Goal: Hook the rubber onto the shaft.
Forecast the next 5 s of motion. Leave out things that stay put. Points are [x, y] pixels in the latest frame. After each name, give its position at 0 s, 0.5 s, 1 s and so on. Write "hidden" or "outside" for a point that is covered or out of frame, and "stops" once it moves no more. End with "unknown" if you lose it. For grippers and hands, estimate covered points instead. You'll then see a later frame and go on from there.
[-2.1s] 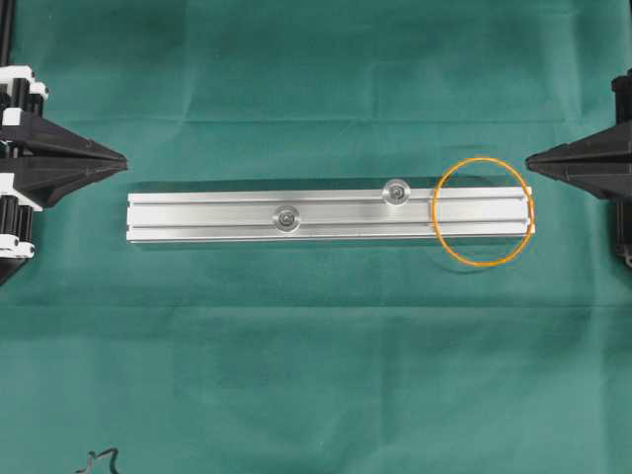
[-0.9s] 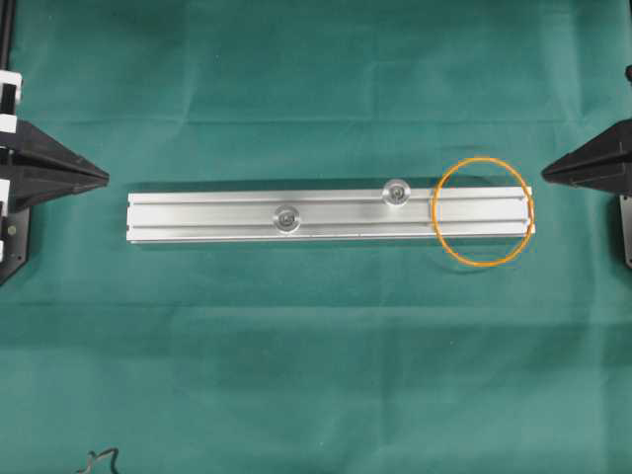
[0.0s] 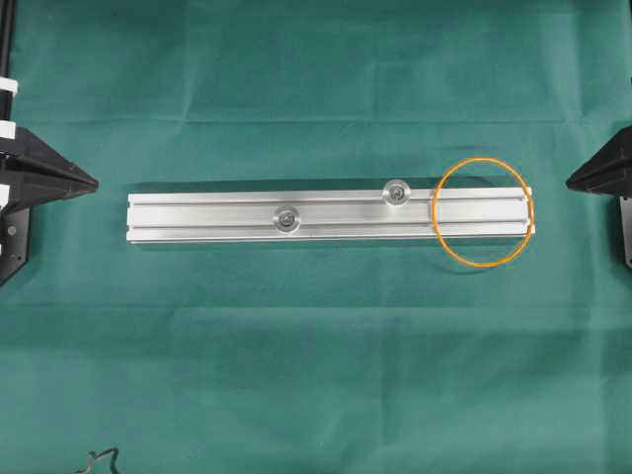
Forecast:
robot's right gripper: [585, 185] [582, 183] [583, 174] [586, 171] [597, 176] [592, 180] [546, 210] [507, 246] [489, 265] [483, 273] [482, 274]

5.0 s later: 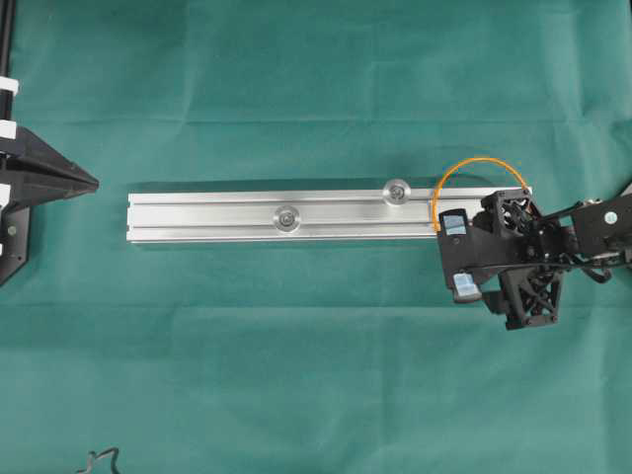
orange rubber ring: [483, 211] [477, 218] [476, 220] [475, 211] [474, 207] [474, 207] [452, 206] [401, 204] [394, 203] [394, 205] [393, 212]
robot's right gripper: [482, 274] [482, 274] [483, 272] [491, 261] [495, 254] [496, 254] [469, 252] [411, 249] [409, 249] [408, 248] [406, 253]

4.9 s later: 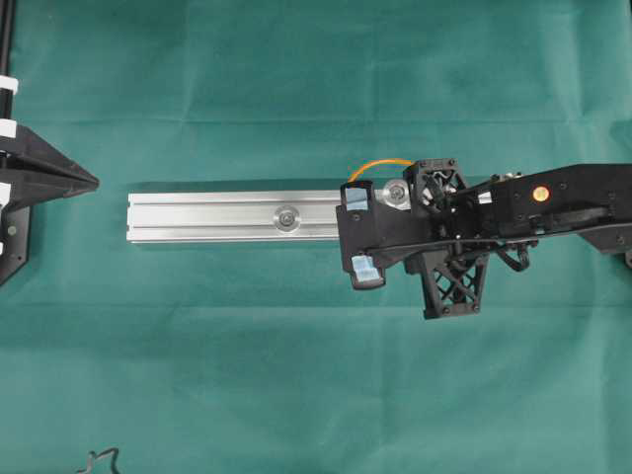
orange rubber ring: [393, 211] [392, 213] [392, 215] [393, 225] [393, 231] [397, 237] [397, 243] [396, 246] [391, 246] [375, 241] [369, 232]
robot's right gripper: [408, 252] [405, 254] [405, 257] [407, 269] [403, 277] [405, 291] [398, 305] [399, 312] [395, 314] [357, 306] [337, 277]

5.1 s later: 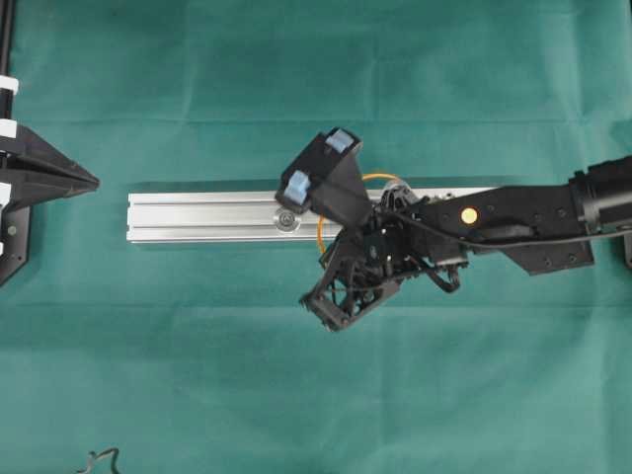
orange rubber ring: [368, 229] [383, 221] [376, 214] [366, 210] [353, 209] [347, 208] [343, 207] [340, 206] stops
robot's right gripper: [337, 270] [347, 253] [337, 241] [325, 234] [301, 229] [295, 224] [282, 225] [274, 224] [268, 225] stops

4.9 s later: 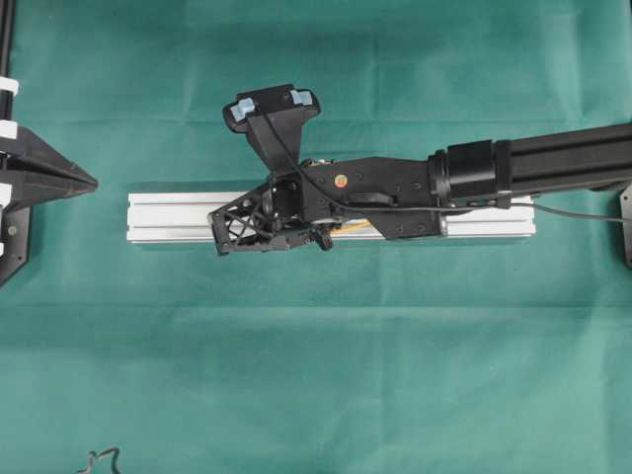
robot's right gripper: [265, 226] [262, 227] [261, 228] [261, 229] [261, 231] [261, 236] [263, 243] [265, 247] [276, 257] [297, 258] [316, 255]

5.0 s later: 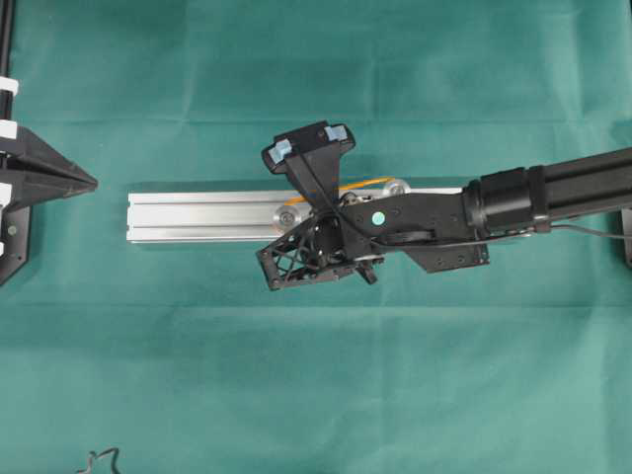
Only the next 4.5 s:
robot's right gripper: [316, 255] [315, 254] [315, 253] [313, 247] [311, 238] [320, 220] [342, 200] [351, 194] [352, 195] unknown

